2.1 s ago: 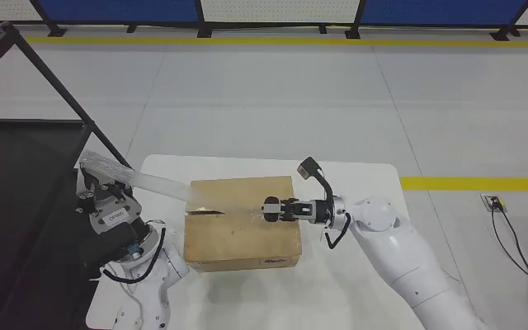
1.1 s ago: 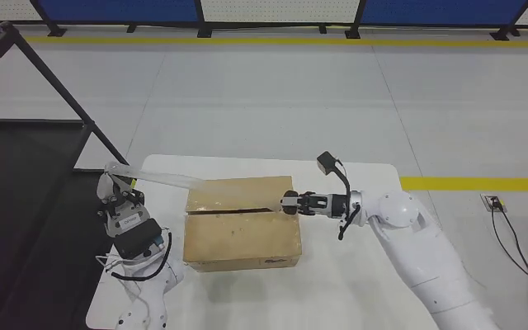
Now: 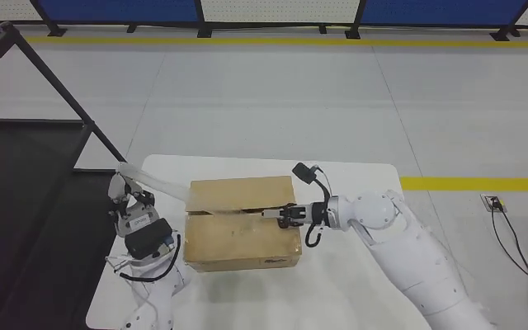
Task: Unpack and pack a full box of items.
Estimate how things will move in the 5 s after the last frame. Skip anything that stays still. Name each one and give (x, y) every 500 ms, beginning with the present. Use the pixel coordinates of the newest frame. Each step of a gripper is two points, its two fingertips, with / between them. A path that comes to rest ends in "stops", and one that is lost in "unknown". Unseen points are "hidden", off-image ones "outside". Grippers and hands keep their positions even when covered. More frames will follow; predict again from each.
clear packing tape strip: (192, 197) (200, 187) (207, 180) (209, 178) (210, 177) (211, 177) (214, 180) (217, 182) (217, 187) (217, 191) (219, 195)
robot's left gripper: (117, 172)/(118, 172) (125, 152)/(126, 152) (125, 143)/(126, 143) (130, 141)/(131, 141) (128, 142)/(129, 142) (133, 145)/(134, 145) (129, 158)/(130, 158) (144, 168)/(145, 167) (144, 170)/(144, 170) (149, 184)/(149, 183) (150, 188)/(151, 188)
robot's right gripper: (262, 213)/(280, 217) (273, 211)/(283, 225) (292, 210)/(281, 227) (289, 219)/(281, 219) (282, 218)/(277, 221) (283, 212)/(280, 214) (282, 204)/(282, 204) (282, 204)/(283, 204) (282, 205)/(282, 205) (285, 209)/(285, 209) (287, 208)/(287, 208)

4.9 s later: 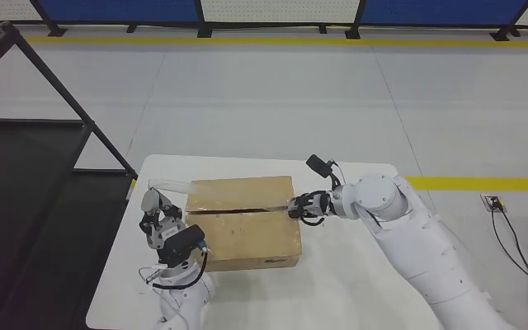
clear packing tape strip: (219, 195) (219, 196) (223, 201) (224, 202) (224, 201) (224, 201) (224, 200) (224, 200) (222, 201) (223, 205) (228, 208)
robot's left gripper: (150, 188)/(151, 188) (148, 189)/(151, 188) (129, 194)/(152, 185) (111, 198)/(131, 189) (85, 206)/(124, 199) (83, 212)/(144, 205) (134, 192)/(170, 203) (154, 182)/(176, 196) (164, 184)/(164, 184) (156, 195)/(157, 195) (164, 205)/(164, 205)

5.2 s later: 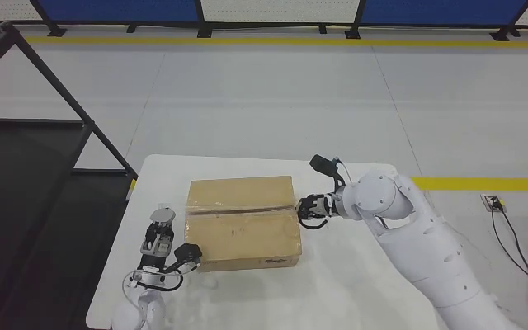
robot's left gripper: (167, 207)/(167, 207) (172, 208)/(172, 208) (154, 209)/(181, 217) (124, 213)/(160, 216) (116, 211)/(156, 212) (128, 230)/(163, 221) (121, 231)/(160, 221) (118, 233)/(158, 222) (119, 234)/(159, 223) (128, 235)/(168, 224) (141, 209)/(177, 203)
robot's right gripper: (296, 208)/(297, 208) (298, 211)/(299, 211) (299, 209)/(299, 210) (290, 208)/(310, 214) (287, 200)/(324, 212) (270, 235)/(299, 218) (246, 236)/(276, 214) (240, 220)/(272, 202) (242, 209)/(273, 198) (245, 217)/(271, 200) (252, 227)/(277, 209)

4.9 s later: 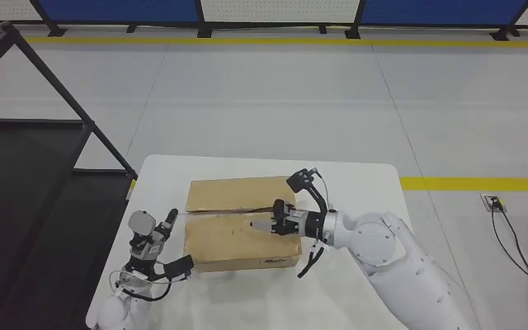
robot's left gripper: (141, 216)/(177, 210) (124, 215)/(171, 214) (142, 221)/(184, 231) (137, 219)/(180, 230) (140, 199)/(185, 206) (135, 199)/(180, 205) (121, 202)/(170, 205) (126, 204)/(175, 207) (134, 203)/(179, 207) (96, 212)/(150, 209) (70, 227)/(131, 219)
robot's right gripper: (252, 225)/(276, 207) (254, 230)/(279, 212) (255, 228)/(279, 212) (257, 227)/(281, 211) (260, 226)/(283, 211) (256, 220)/(280, 209) (254, 203)/(277, 200) (249, 207)/(273, 204) (235, 208)/(259, 206) (212, 209)/(240, 206) (187, 208)/(219, 208)

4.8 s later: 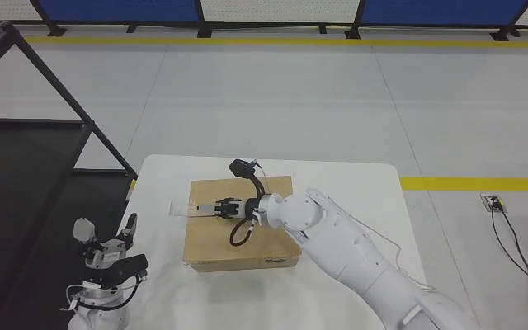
robot's left gripper: (78, 222)/(137, 215) (68, 233)/(130, 224) (75, 233)/(134, 227) (75, 227)/(135, 220) (84, 222)/(142, 218) (94, 218)/(150, 216) (106, 214)/(160, 213) (78, 204)/(143, 193) (121, 188)/(173, 191) (141, 198)/(182, 207) (155, 203)/(192, 215)
robot's right gripper: (197, 208)/(228, 207) (174, 208)/(209, 208) (163, 211)/(199, 211) (174, 207)/(208, 212) (200, 199)/(230, 209) (234, 196)/(260, 210) (285, 197)/(302, 215) (292, 187)/(304, 206) (294, 190)/(306, 209) (292, 191)/(305, 210) (287, 195)/(301, 215)

